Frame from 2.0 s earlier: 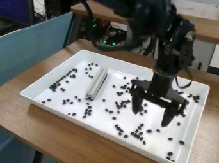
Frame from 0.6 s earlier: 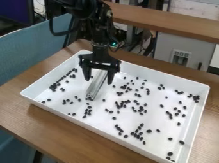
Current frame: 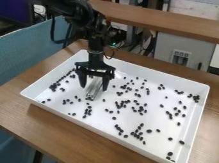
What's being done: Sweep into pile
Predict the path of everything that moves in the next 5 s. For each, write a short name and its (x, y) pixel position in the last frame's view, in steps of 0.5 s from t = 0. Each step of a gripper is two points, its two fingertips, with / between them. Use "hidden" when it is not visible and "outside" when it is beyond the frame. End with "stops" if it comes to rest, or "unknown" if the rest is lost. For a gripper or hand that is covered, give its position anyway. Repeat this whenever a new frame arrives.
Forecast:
silver aluminum bar: (97, 83) (96, 83) (87, 74) (66, 70) (60, 75) (62, 79) (76, 89) (110, 106) (156, 122) (138, 100) (102, 82)
dark coffee beans: (123, 103) (123, 103) (123, 103) (123, 103) (123, 103) (123, 103) (125, 104) (130, 107) (144, 114) (150, 116) (151, 116)
black robot gripper: (83, 87)/(104, 91) (88, 90)/(100, 93) (79, 80)/(90, 84) (57, 74)/(67, 79) (50, 78)/(59, 83) (52, 83)/(62, 89) (65, 93)/(75, 100) (99, 111)/(110, 119) (145, 129)/(158, 139) (129, 107)/(142, 114) (93, 88)/(105, 93)

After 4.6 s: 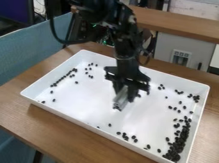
silver aluminum bar: (127, 90) (96, 80) (64, 70) (68, 73) (72, 75) (103, 86) (137, 104) (160, 118) (125, 85) (89, 74) (76, 70)
dark coffee beans: (151, 116) (151, 116) (151, 116) (151, 116) (151, 116) (152, 117) (155, 119) (158, 122) stops
black robot gripper: (118, 96)/(131, 102) (87, 85)/(98, 90) (55, 75)/(65, 79) (59, 76)/(68, 81) (63, 78)/(72, 83) (92, 89)/(101, 96) (125, 106)/(134, 115) (147, 119)/(156, 130) (114, 87)/(124, 95) (80, 78)/(90, 83) (67, 75)/(77, 79)

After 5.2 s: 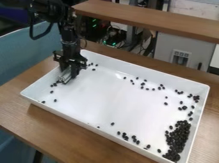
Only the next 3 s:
silver aluminum bar: (73, 70) (77, 71) (94, 75) (121, 84) (149, 95) (160, 104) (160, 104)
dark coffee beans: (158, 122) (158, 122) (159, 122) (160, 122) (163, 123) (164, 124) (164, 124)
black robot gripper: (64, 74)/(74, 79) (68, 75)/(78, 79) (86, 78)/(95, 83) (113, 87)/(122, 93) (139, 98)/(147, 104) (145, 112)/(160, 120) (141, 112)/(161, 124)

